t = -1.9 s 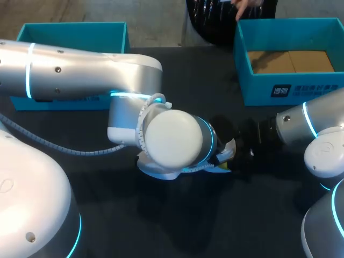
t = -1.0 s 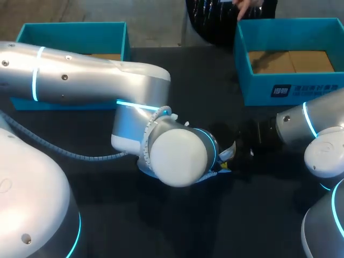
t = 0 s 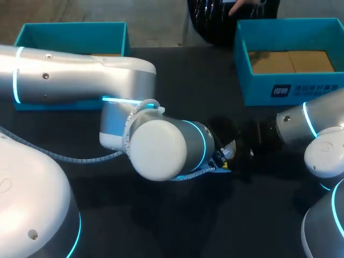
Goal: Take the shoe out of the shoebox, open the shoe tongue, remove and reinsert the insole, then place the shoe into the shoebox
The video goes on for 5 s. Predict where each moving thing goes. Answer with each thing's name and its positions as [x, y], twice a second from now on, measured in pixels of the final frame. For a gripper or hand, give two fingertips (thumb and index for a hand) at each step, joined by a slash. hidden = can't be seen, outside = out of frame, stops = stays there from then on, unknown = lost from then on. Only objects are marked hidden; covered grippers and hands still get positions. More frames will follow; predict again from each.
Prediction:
hand on the left: [227, 1]/[230, 15] [231, 0]/[232, 4] outside outside outside outside [243, 1]/[240, 5] [242, 1]/[239, 6] [241, 2]/[238, 6] stops
robot's left gripper: [216, 139]/[217, 140] [221, 137]/[223, 139] [217, 130]/[226, 145] [211, 134]/[220, 148] [211, 138]/[219, 153] [213, 140]/[220, 153] [215, 140]/[222, 153] [212, 138]/[219, 151] [213, 137]/[219, 150] [212, 137]/[218, 149] [218, 144]/[218, 146]

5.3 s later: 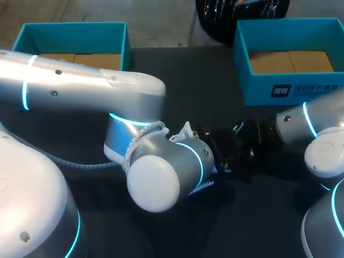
blue and black insole: [198, 147] [210, 140] [216, 131] [222, 112] [224, 98] [221, 92] [229, 88] [241, 83] [251, 88] [246, 92] [235, 92]
robot's left gripper: [222, 140]/[223, 142] [231, 128]/[232, 130] [235, 113]/[236, 114] [238, 97]/[239, 98] [239, 82]/[240, 83] [234, 80]/[234, 81] [236, 78]/[236, 79] [257, 66]/[257, 67] [264, 62]/[265, 62] [259, 69]/[260, 69] [241, 64]/[241, 63]

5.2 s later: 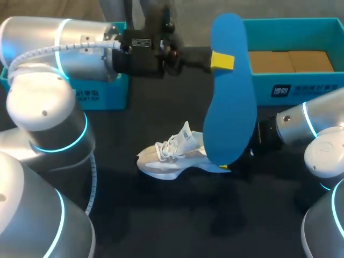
blue and black insole: [230, 92] [222, 81] [219, 78] stops
robot's left gripper: [233, 63]/[233, 62] [224, 52]/[224, 51] stops
robot's right gripper: [220, 166]/[219, 146] [220, 166]/[219, 146] [220, 166]/[219, 146] [220, 166]/[219, 145] [220, 167]/[220, 144] [226, 163]/[226, 140] [235, 157]/[235, 134] [238, 155]/[239, 131] [234, 152]/[233, 128] [230, 147]/[229, 122] [227, 145]/[227, 121]

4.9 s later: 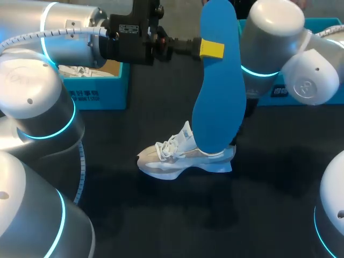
white and beige sneaker: [187, 155] [187, 155] [187, 155] [187, 155] [187, 155] [187, 155] [184, 144] [184, 139] [186, 138] [189, 137] [193, 133]
hand on the right: [294, 5]/[300, 10] [301, 11]/[306, 16] [299, 13]/[305, 18] [294, 15]/[300, 20] [262, 12]/[268, 17] [231, 9]/[235, 14] outside outside outside [228, 6]/[233, 10] [230, 6]/[235, 11]
robot's right gripper: [227, 144]/[227, 120] [227, 145]/[226, 121] [226, 145]/[225, 121] [215, 143]/[212, 119] [206, 148]/[203, 126] [206, 143]/[205, 137] [208, 139]/[208, 138] [205, 135]/[205, 134] [207, 135]/[207, 135] [211, 134]/[211, 134] [212, 137]/[213, 137]

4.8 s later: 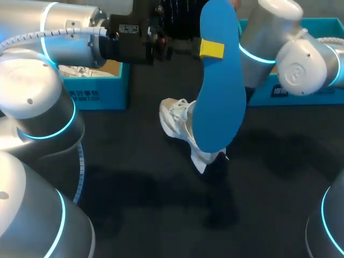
hand on the left: outside outside outside outside outside outside [169, 26]/[166, 34] [186, 33]/[180, 42] [196, 36]/[189, 45] [199, 37]/[191, 46] [199, 37]/[191, 47]
hand on the right: [230, 6]/[235, 11] [230, 6]/[234, 11] [230, 6]/[235, 11] [230, 6]/[235, 11] [230, 6]/[235, 11] [232, 8]/[238, 13] [244, 16]/[251, 20] [287, 16]/[294, 22] [331, 18]/[335, 25] [340, 19]/[343, 26] [338, 21]/[343, 27]
robot's right gripper: [213, 134]/[214, 134] [208, 140]/[209, 140] [203, 141]/[204, 141] [202, 147]/[203, 147] [193, 139]/[209, 142] [204, 125]/[223, 134] [206, 126]/[225, 135] [214, 106]/[228, 119] [236, 77]/[243, 96] [250, 50]/[250, 76] [250, 45]/[249, 72]

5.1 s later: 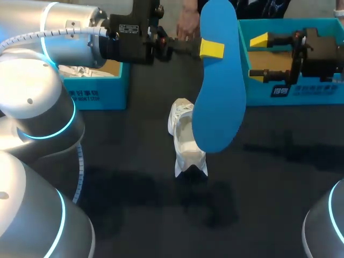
blue and black insole: [219, 78] [218, 74] [207, 75] [206, 67] [207, 65] [202, 73] [198, 80] [200, 79] [207, 74] [214, 69] [218, 66]
hand on the left: [199, 37]/[191, 47] [197, 41]/[190, 49] [200, 41]/[190, 50] stops
robot's left gripper: [224, 51]/[224, 51] [221, 55]/[221, 55] [209, 71]/[209, 72] [209, 64]/[209, 66] [210, 64]/[210, 66] [202, 76]/[202, 78] [198, 90]/[198, 91] [204, 91]/[203, 92] [211, 83]/[211, 84] [220, 79]/[220, 80] [223, 80]/[223, 81]
robot's right gripper: [250, 46]/[249, 72] [251, 46]/[249, 72] [251, 46]/[249, 72] [250, 46]/[249, 72] [250, 46]/[249, 72] [251, 46]/[249, 72] [250, 46]/[249, 72] [239, 46]/[238, 73] [228, 47]/[229, 74] [221, 54]/[221, 70] [220, 62]/[220, 64]

